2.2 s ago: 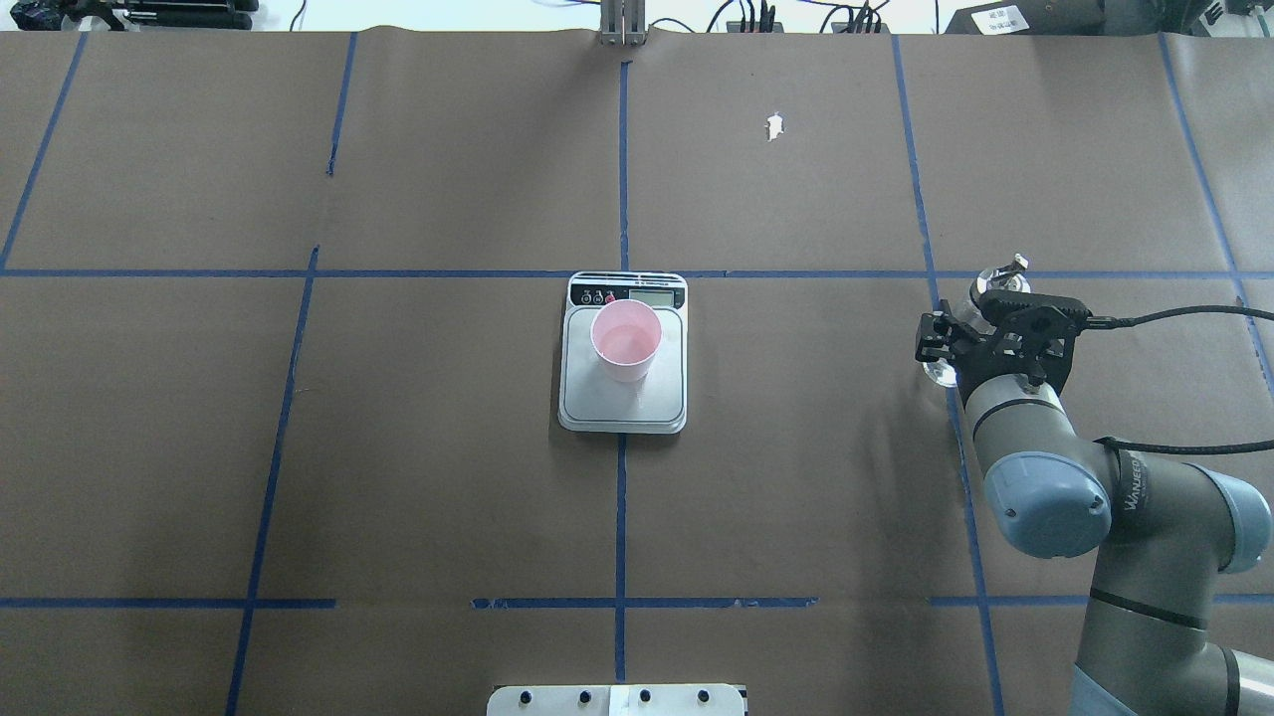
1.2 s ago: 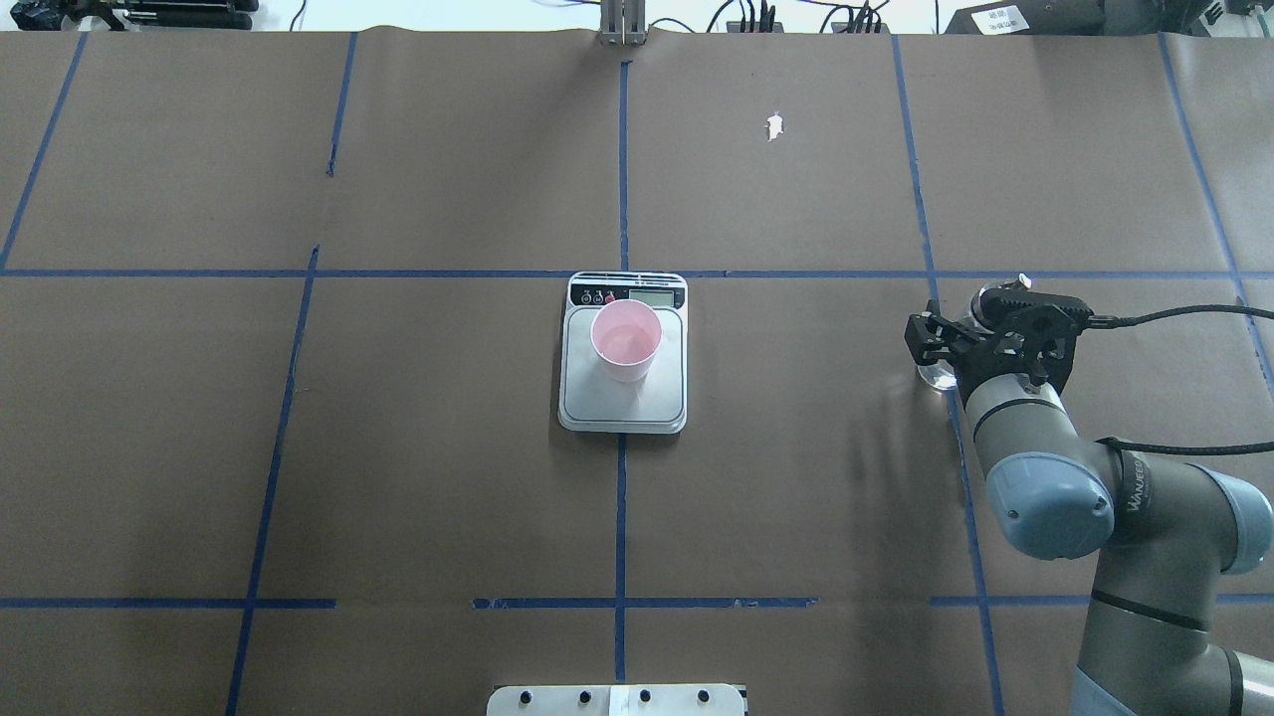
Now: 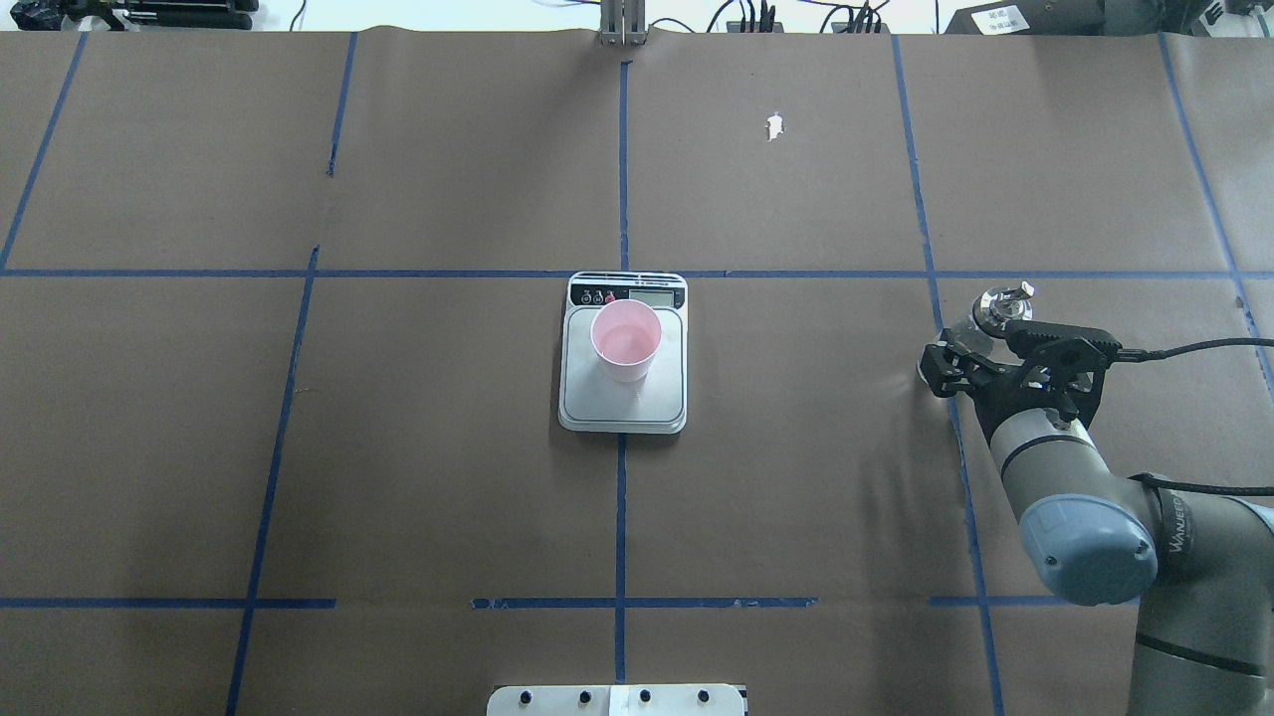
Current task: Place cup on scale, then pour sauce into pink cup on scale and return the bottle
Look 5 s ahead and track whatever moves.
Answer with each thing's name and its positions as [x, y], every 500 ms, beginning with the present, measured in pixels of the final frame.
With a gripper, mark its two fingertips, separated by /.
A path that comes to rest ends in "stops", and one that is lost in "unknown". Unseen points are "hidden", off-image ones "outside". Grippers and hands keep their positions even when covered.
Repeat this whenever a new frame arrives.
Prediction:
robot's right gripper: [947, 336]/[1029, 345] [954, 365]/[1037, 373] [981, 388]/[1070, 394] [1019, 387]/[1119, 394] [1066, 357]/[1173, 362] [1129, 309]/[1243, 299] [1229, 232]/outside outside outside outside outside

